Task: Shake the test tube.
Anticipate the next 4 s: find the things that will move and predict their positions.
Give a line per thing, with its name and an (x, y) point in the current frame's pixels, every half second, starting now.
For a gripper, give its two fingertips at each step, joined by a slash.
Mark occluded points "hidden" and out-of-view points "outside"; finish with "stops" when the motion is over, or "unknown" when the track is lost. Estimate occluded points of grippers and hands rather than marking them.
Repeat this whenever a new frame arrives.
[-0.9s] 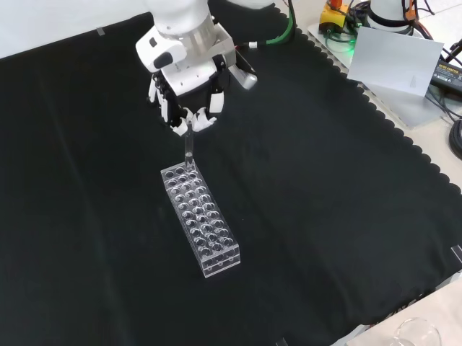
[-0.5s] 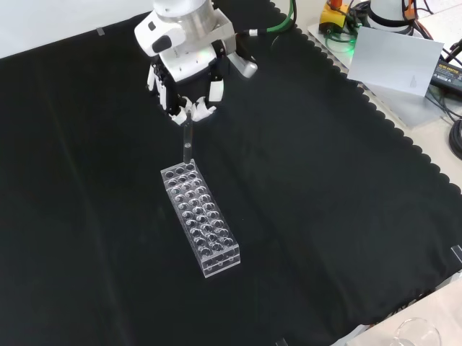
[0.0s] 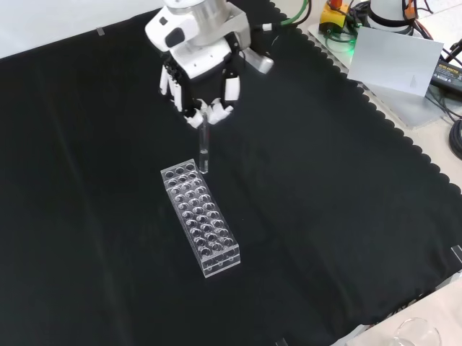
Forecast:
clear test tube: (204, 143) (208, 142) (179, 105) (167, 90) (191, 116) (206, 137) (195, 133) (181, 111) (167, 88)
robot gripper: (199, 120)/(212, 117) (204, 117)/(218, 113) (175, 82)/(188, 79) (163, 67)/(176, 65) (187, 92)/(200, 89) (202, 113)/(215, 109) (191, 112)/(205, 109) (177, 89)/(191, 86) (163, 66)/(176, 63)

